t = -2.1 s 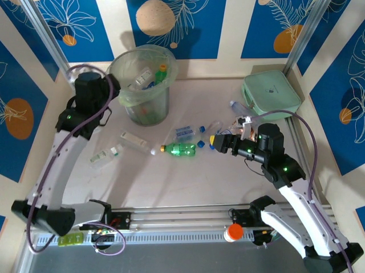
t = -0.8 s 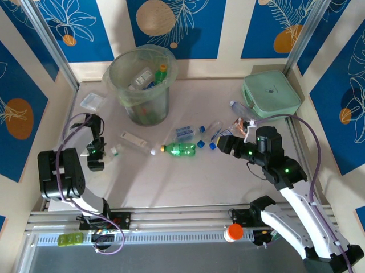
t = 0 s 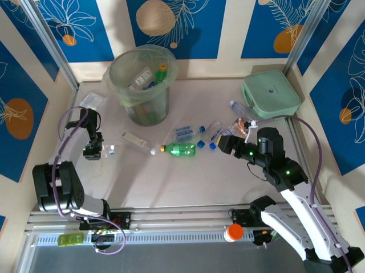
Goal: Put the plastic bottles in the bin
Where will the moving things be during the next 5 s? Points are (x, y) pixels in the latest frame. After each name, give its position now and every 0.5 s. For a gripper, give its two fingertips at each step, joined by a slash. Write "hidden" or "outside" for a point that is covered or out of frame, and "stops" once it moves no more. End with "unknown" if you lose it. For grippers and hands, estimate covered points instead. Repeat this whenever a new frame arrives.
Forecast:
clear bottle with white and green label: (94, 151) (115, 134) (160, 123) (184, 122) (187, 124) (192, 127) (189, 126) (173, 96) (145, 64) (139, 72) (138, 75)
left gripper: (95, 156)/(95, 144) (113, 138)/(117, 126) (161, 122)/(163, 114) (184, 121)/(185, 114) (187, 123)/(188, 115) (188, 127)/(187, 116) (188, 122)/(188, 113) (172, 91)/(170, 84) (142, 62)/(140, 54) (135, 71)/(137, 63) (132, 76)/(136, 65)
right gripper: (217, 143)/(221, 137) (216, 144)/(220, 138) (208, 140)/(212, 134) (186, 148)/(195, 137) (184, 148)/(190, 140) (189, 153)/(194, 145) (191, 156)/(196, 148) (199, 152)/(205, 143) (208, 145)/(217, 137) (206, 145)/(216, 138) (206, 146)/(215, 139)

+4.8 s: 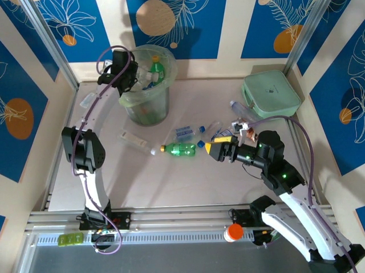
clear bottle with white and green label: (139, 75) (137, 74) (136, 73) (133, 79) (132, 84) stops
brown-labelled bottle: (246, 131) (246, 131) (246, 131) (246, 131) (246, 131) (246, 131) (246, 131) (246, 131) (243, 130) (238, 130) (234, 129)
water bottle with blue label and blue cap: (225, 137) (225, 137) (225, 137) (225, 137) (225, 137) (225, 137) (225, 137) (225, 137) (224, 137) (222, 140) (218, 142)
left gripper: (133, 76)/(137, 67) (131, 75)/(135, 62) (129, 74)/(134, 58) (128, 73)/(134, 57) (141, 89)/(143, 74) (154, 122)/(151, 108) (157, 144)/(153, 129) (161, 148)/(156, 133) stops
right gripper: (205, 146)/(214, 139) (206, 146)/(215, 140) (206, 146)/(215, 140) (207, 146)/(217, 140) (211, 142)/(217, 136) (220, 136)/(224, 127) (237, 126)/(249, 118) (237, 124)/(256, 124) (234, 126)/(254, 132) (232, 126)/(249, 130) (227, 125)/(240, 124)

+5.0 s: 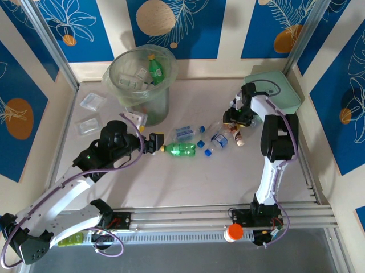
brown-labelled bottle: (234, 129) (236, 122) (237, 114) (225, 114) (214, 116) (211, 117) (194, 100) (173, 76) (152, 63) (142, 65) (142, 70)
left gripper: (161, 148)/(156, 133) (163, 147)/(158, 132) (165, 146)/(160, 132) (188, 143)/(180, 131) (211, 140)/(201, 129) (213, 135)/(207, 126) (199, 115)/(194, 108) (180, 90)/(176, 83) (159, 74)/(158, 67) (145, 72)/(147, 65) (143, 77)/(148, 65)
right gripper: (226, 125)/(240, 125) (229, 118)/(241, 117) (231, 110)/(242, 108) (219, 108)/(227, 104) (208, 107)/(215, 103) (207, 108)/(214, 104) (213, 108)/(223, 109) (221, 107)/(236, 117) (225, 109)/(242, 121) (227, 113)/(243, 124) (229, 115)/(244, 125)

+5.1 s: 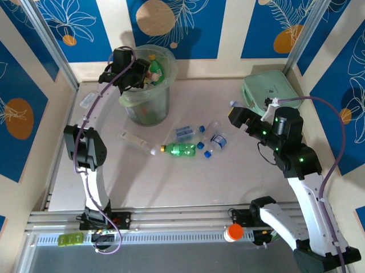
clear bluish bottle with pale cap: (244, 113) (244, 113) (244, 113) (243, 113) (243, 113) (242, 113) (243, 113) (244, 119) (243, 115) (233, 114) (220, 120)
left gripper: (143, 78)/(149, 65) (137, 78)/(145, 62) (137, 73)/(144, 59) (147, 97)/(150, 83) (157, 120)/(155, 106) (167, 143)/(160, 129) (170, 142)/(163, 129) (172, 143)/(165, 130) (172, 141)/(165, 128) (180, 134)/(171, 123) (198, 137)/(188, 125)
right gripper: (229, 115)/(244, 125) (230, 115)/(246, 126) (227, 120)/(242, 129) (225, 114)/(241, 120) (223, 109)/(240, 110) (221, 103)/(238, 101) (224, 109)/(243, 105) (230, 118)/(248, 114) (235, 112)/(248, 110) (226, 110)/(236, 107) (212, 113)/(221, 110)

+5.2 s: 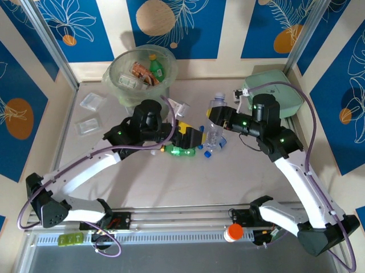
clear bluish bottle with pale cap: (215, 123) (212, 123) (212, 126) (212, 126) (186, 96) (154, 62) (145, 65) (146, 68) (142, 68) (139, 69) (137, 69)
left gripper: (205, 140)/(195, 127) (213, 141)/(202, 128) (215, 141)/(207, 130) (215, 141)/(209, 132) (191, 108)/(189, 100) (161, 70)/(163, 62) (149, 73)/(154, 64) (145, 81)/(154, 65) (145, 99)/(150, 84) (145, 117)/(147, 103) (146, 136)/(145, 122)
right gripper: (207, 114)/(216, 111) (205, 114)/(214, 112) (203, 116)/(214, 116) (200, 116)/(217, 126) (214, 112)/(230, 124) (229, 109)/(245, 121) (226, 114)/(243, 126) (224, 115)/(242, 127) (221, 122)/(238, 133) (217, 128)/(234, 139) (215, 134)/(232, 144)

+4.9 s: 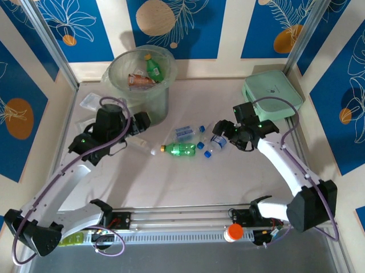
water bottle with blue label and blue cap: (217, 143) (218, 143) (220, 143) (227, 142) (221, 130) (209, 141) (206, 146) (206, 146) (188, 109) (155, 61) (144, 66)
left gripper: (145, 129)/(144, 115) (148, 153)/(146, 140) (153, 156)/(150, 143) (159, 155)/(154, 142) (174, 143)/(165, 135) (189, 126)/(182, 118) (204, 134)/(200, 124) (208, 134)/(205, 126) (190, 97)/(186, 91) (153, 49)/(147, 44) (137, 57)/(139, 51)
right gripper: (214, 133)/(231, 143) (215, 137)/(233, 148) (214, 138)/(230, 147) (221, 138)/(232, 146) (217, 127)/(227, 131) (204, 140)/(210, 136) (200, 147)/(208, 140) (197, 149)/(207, 140) (210, 140)/(224, 130) (216, 133)/(231, 124) (211, 135)/(226, 127)

